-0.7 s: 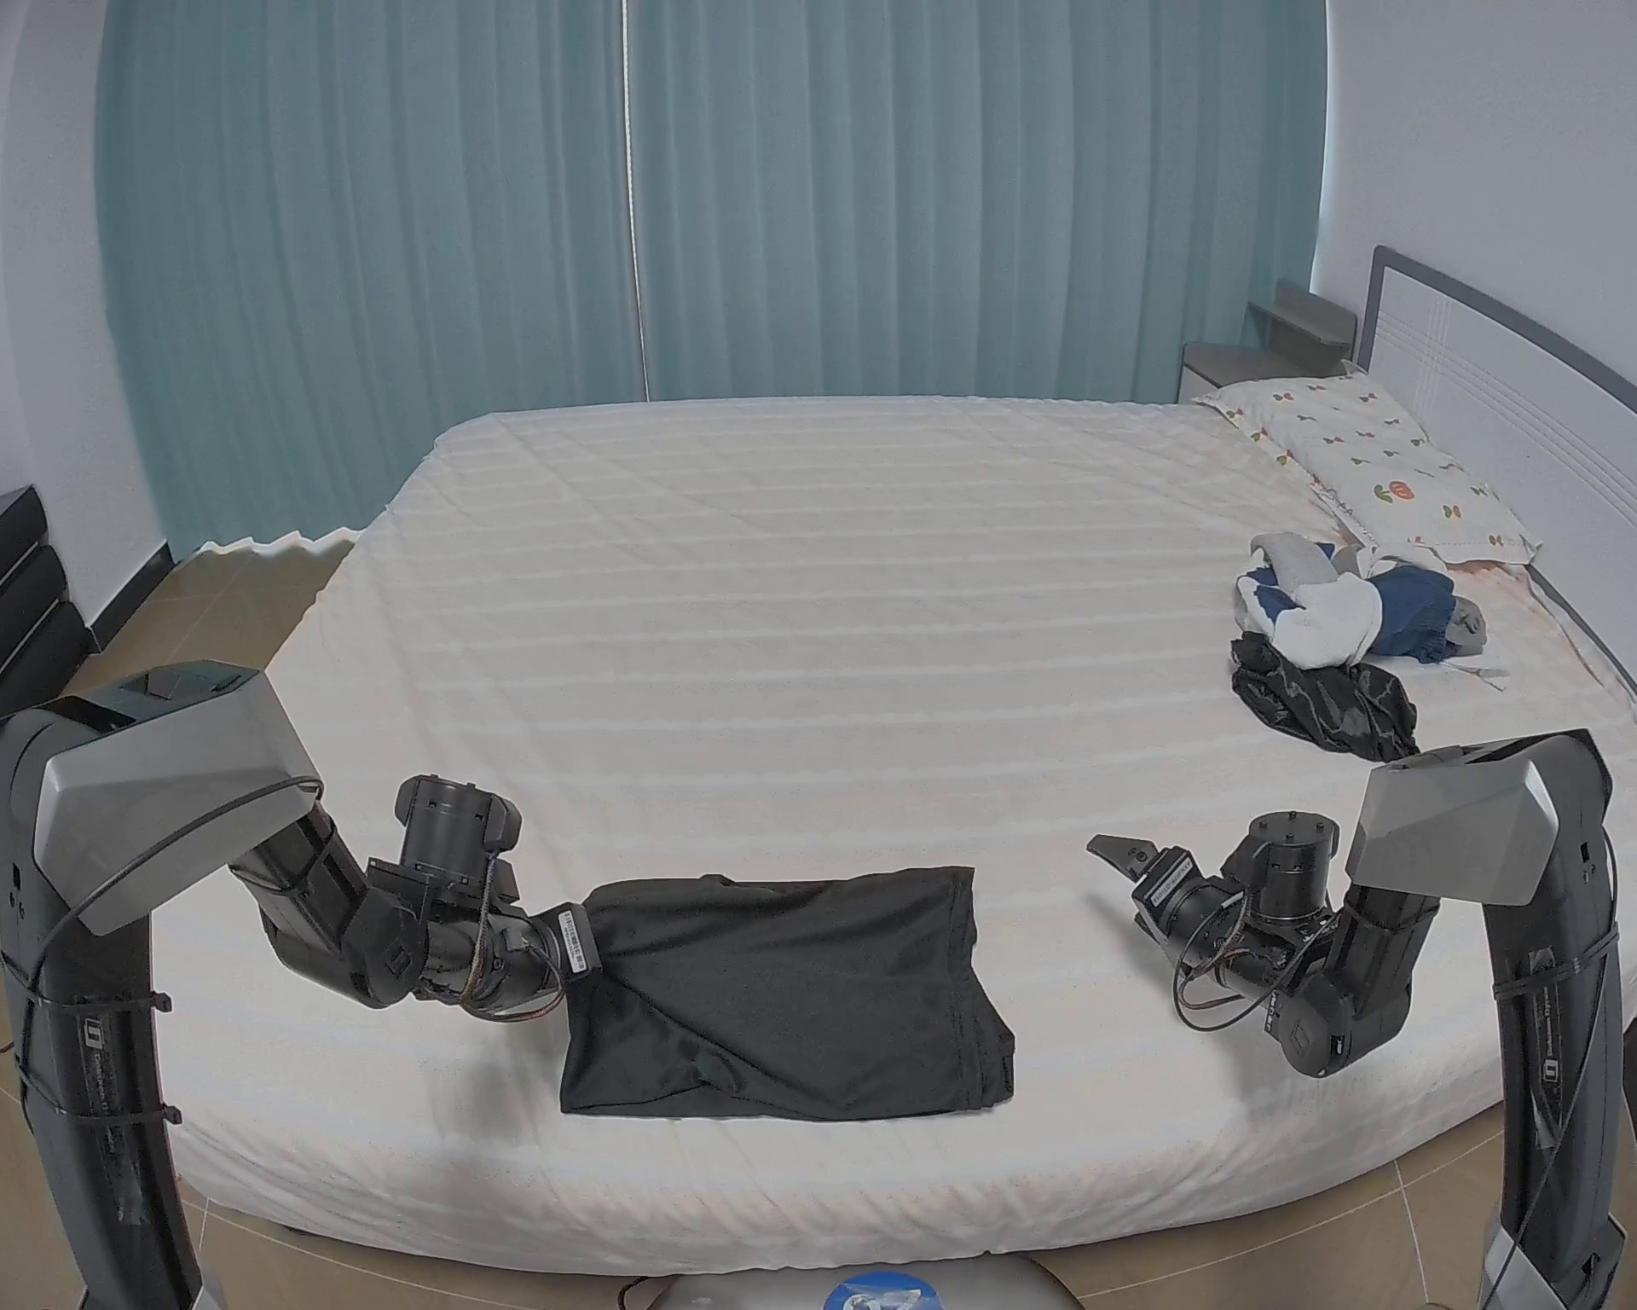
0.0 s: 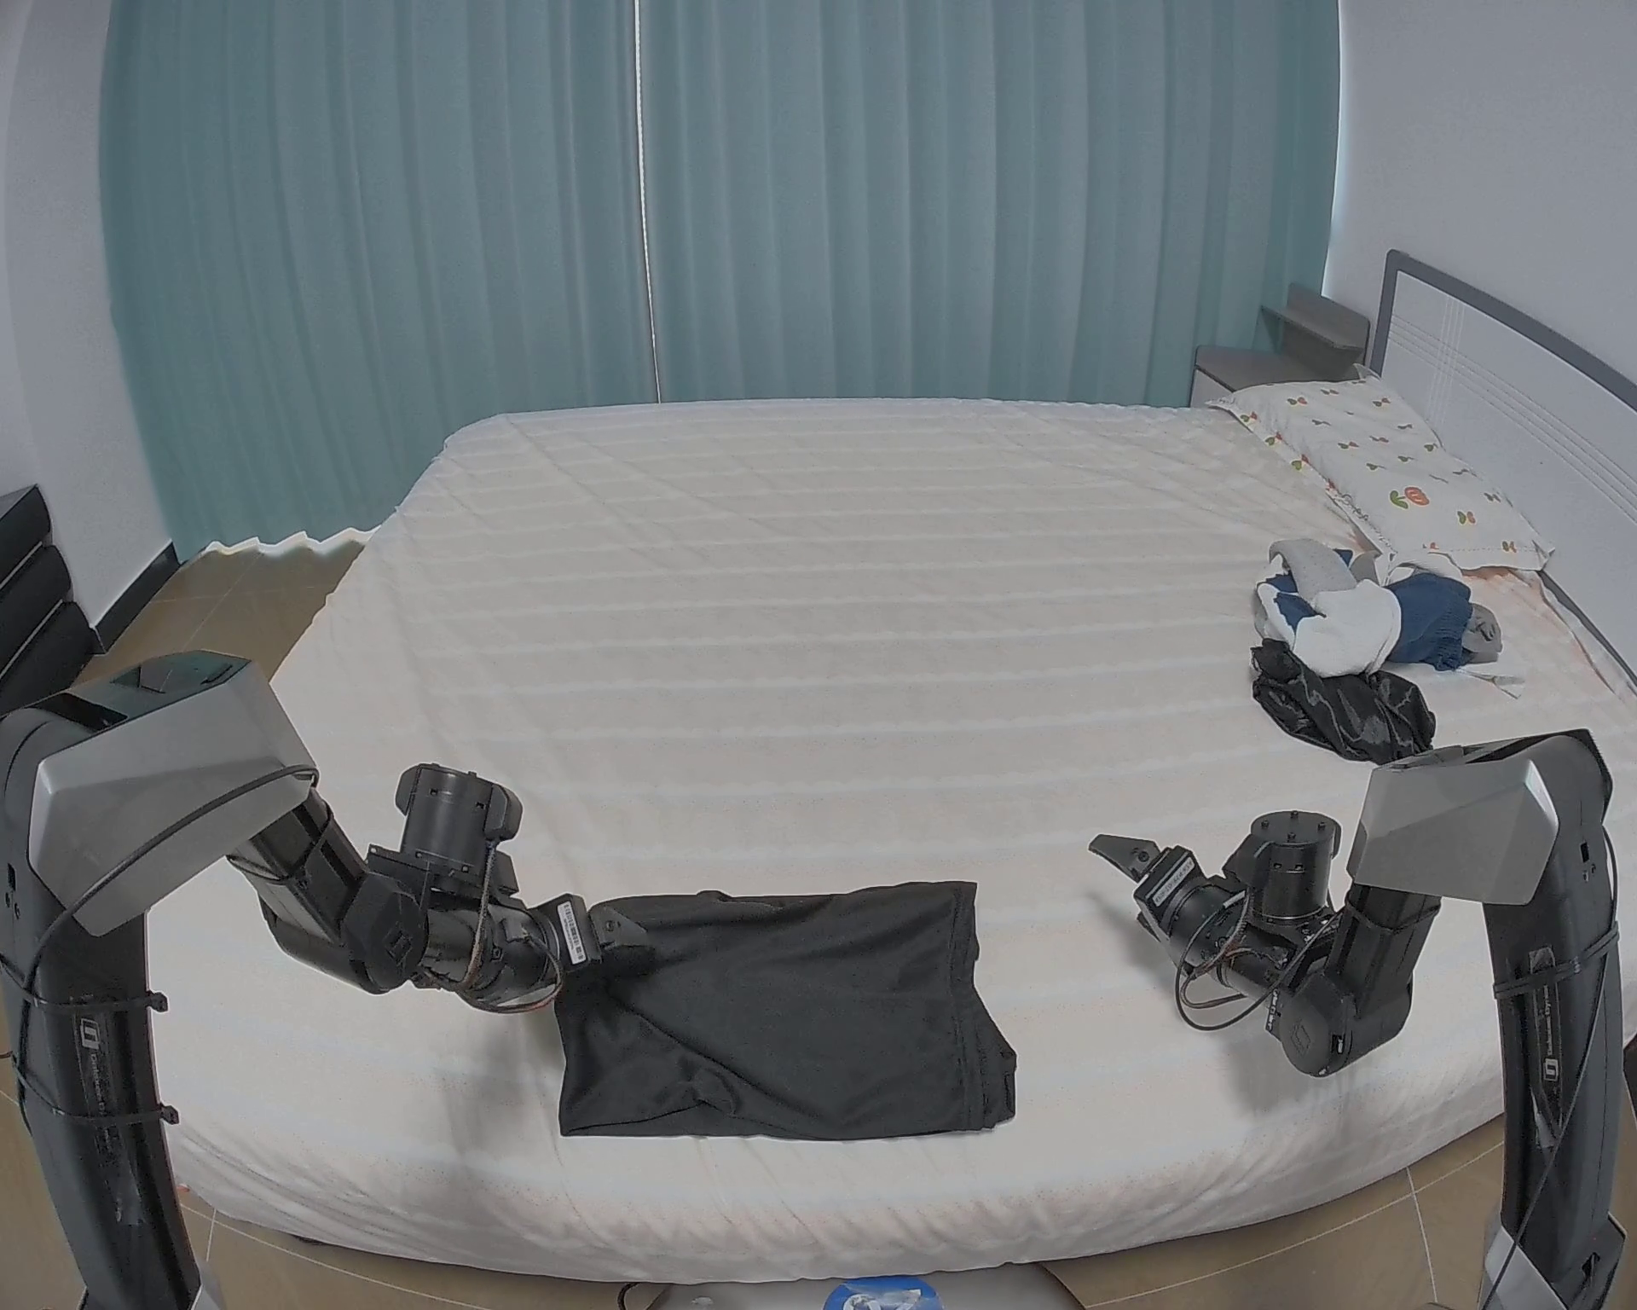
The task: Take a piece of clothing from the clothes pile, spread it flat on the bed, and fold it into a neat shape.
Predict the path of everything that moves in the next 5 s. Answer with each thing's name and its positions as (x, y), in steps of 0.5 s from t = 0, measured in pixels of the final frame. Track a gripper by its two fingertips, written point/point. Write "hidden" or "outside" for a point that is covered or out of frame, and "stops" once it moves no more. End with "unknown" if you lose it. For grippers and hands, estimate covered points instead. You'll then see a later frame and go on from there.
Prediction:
robot's left gripper: (546, 978)/(643, 940) (567, 934)/(649, 899) (585, 888)/(590, 884) (580, 888)/(585, 885) (581, 894)/(586, 891) (582, 895)/(587, 891) (584, 894)/(589, 890) (571, 906)/(609, 881) (540, 915)/(616, 851) (528, 907)/(599, 837) (528, 906)/(599, 836)
robot's right gripper: (1100, 834)/(1144, 905) (1099, 836)/(1143, 907) (1098, 840)/(1143, 908) (1023, 853)/(1083, 911) (922, 840)/(1004, 877) (950, 847)/(955, 849) (961, 829)/(966, 832) (937, 822)/(990, 846) (942, 857)/(1023, 896) (901, 1018)/(988, 1031) (953, 1057)/(963, 1057)

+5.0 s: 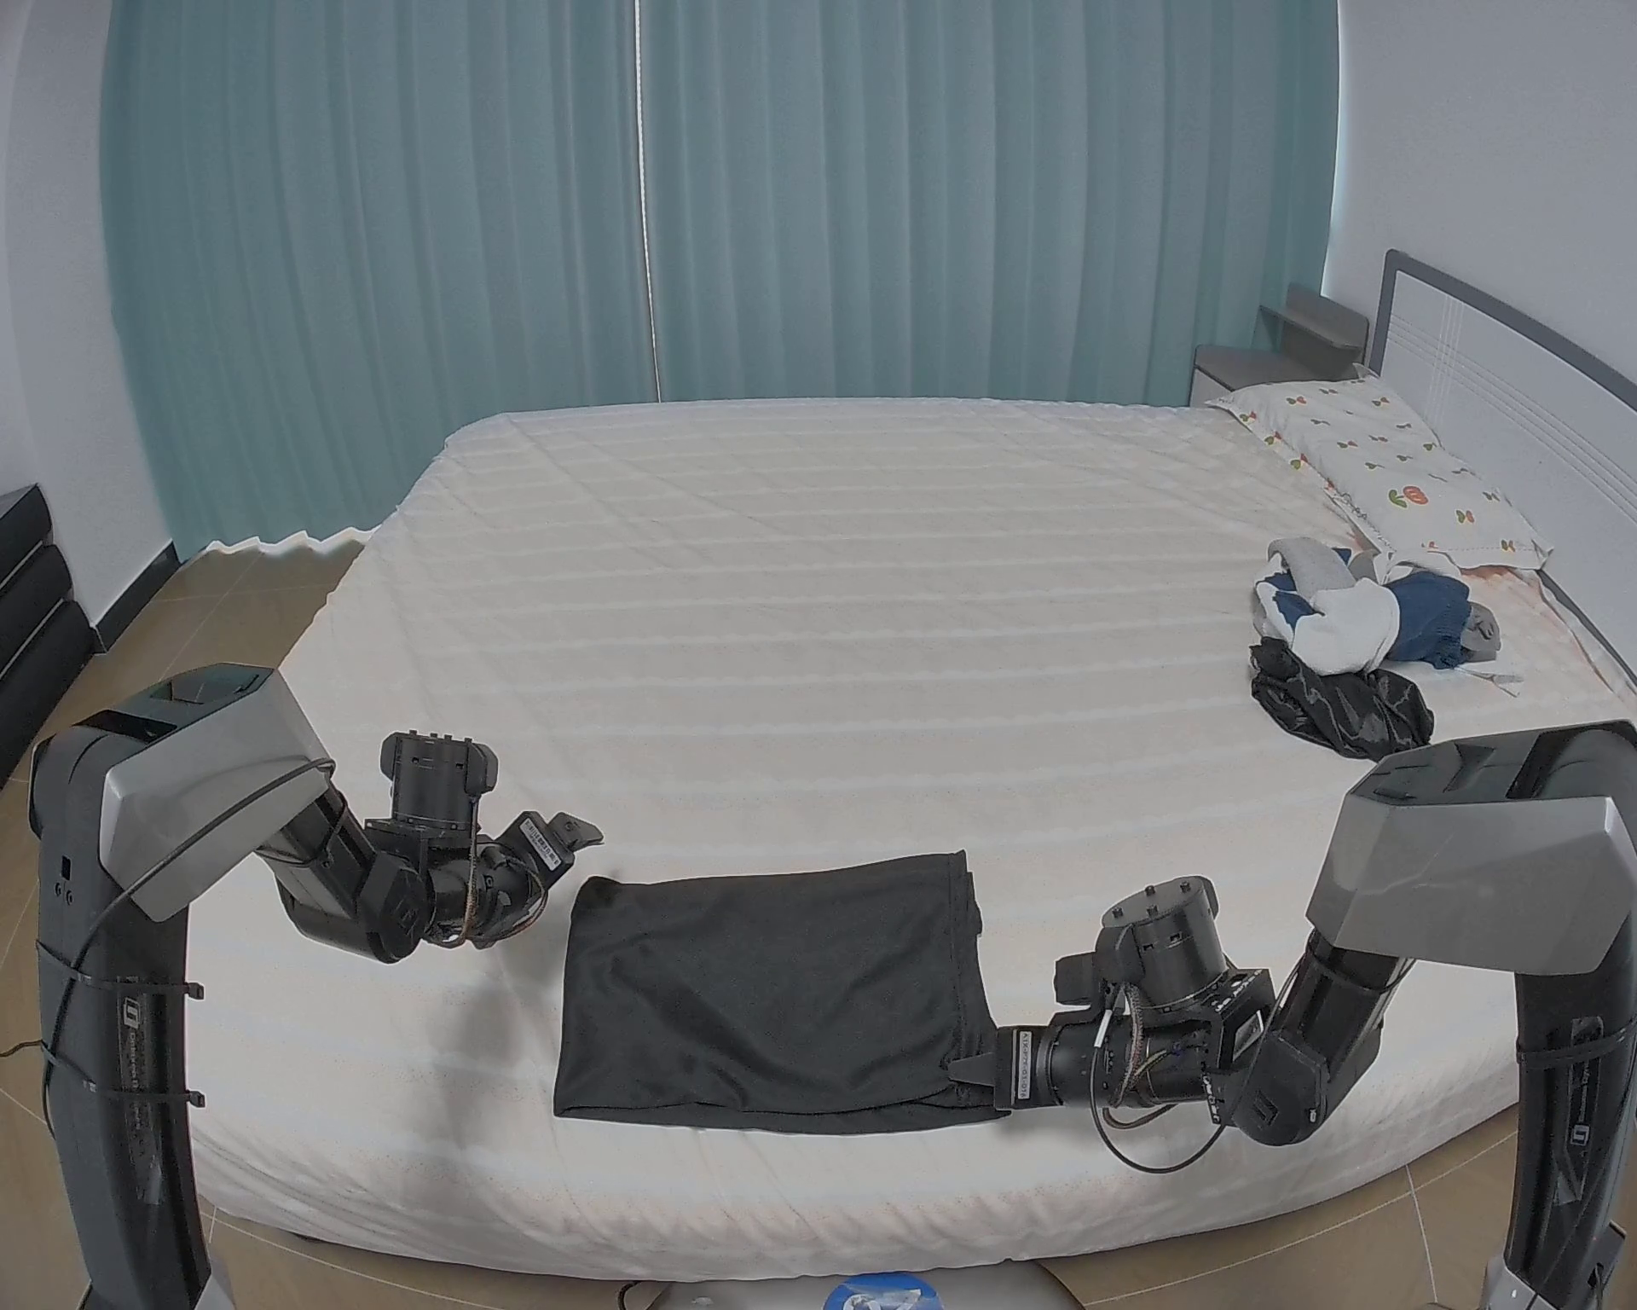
robot's left gripper: (528, 906)/(599, 836) (528, 906)/(600, 836) (529, 905)/(600, 835) (529, 905)/(601, 836) (529, 906)/(601, 837) (529, 905)/(601, 836) (527, 904)/(599, 834) (483, 831)/(559, 758) (320, 743)/(402, 657) (105, 788)/(187, 743) (0, 933)/(95, 952)
robot's right gripper: (953, 1057)/(963, 1057) (992, 1064)/(997, 1064) (948, 1004)/(1042, 1001) (923, 846)/(1015, 875) (954, 849)/(965, 853) (976, 846)/(981, 847) (965, 815)/(1048, 854) (1150, 784)/(1225, 840) (1352, 742)/(1429, 783) (1502, 918)/(1581, 897) (1513, 1120)/(1607, 1059)

